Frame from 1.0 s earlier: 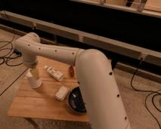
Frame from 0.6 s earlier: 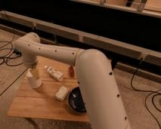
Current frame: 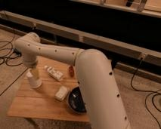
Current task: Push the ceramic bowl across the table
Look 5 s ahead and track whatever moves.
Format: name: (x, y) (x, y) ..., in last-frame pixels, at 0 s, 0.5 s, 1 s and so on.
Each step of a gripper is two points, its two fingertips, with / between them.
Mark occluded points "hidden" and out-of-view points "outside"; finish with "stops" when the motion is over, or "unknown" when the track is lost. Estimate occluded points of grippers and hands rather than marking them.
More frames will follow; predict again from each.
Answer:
robot's right gripper: (27, 70)/(38, 82) (27, 70)/(38, 82) (27, 70)/(38, 82) (31, 70)/(42, 82) (48, 71)/(57, 83) (60, 76)/(67, 91) (67, 83)/(71, 99) (71, 92)/(73, 110) (77, 96)/(78, 113) (79, 98)/(81, 114) (81, 94)/(84, 108)

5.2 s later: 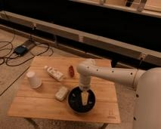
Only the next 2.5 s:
black ceramic bowl: (82, 100) (83, 95) (84, 90) (86, 88) (87, 86) (88, 84)
robot's right gripper: (82, 93)/(85, 107) (84, 89)/(88, 102) (87, 85)/(90, 98) (89, 82)/(92, 95) (90, 79)/(94, 92) (86, 75)/(89, 88)

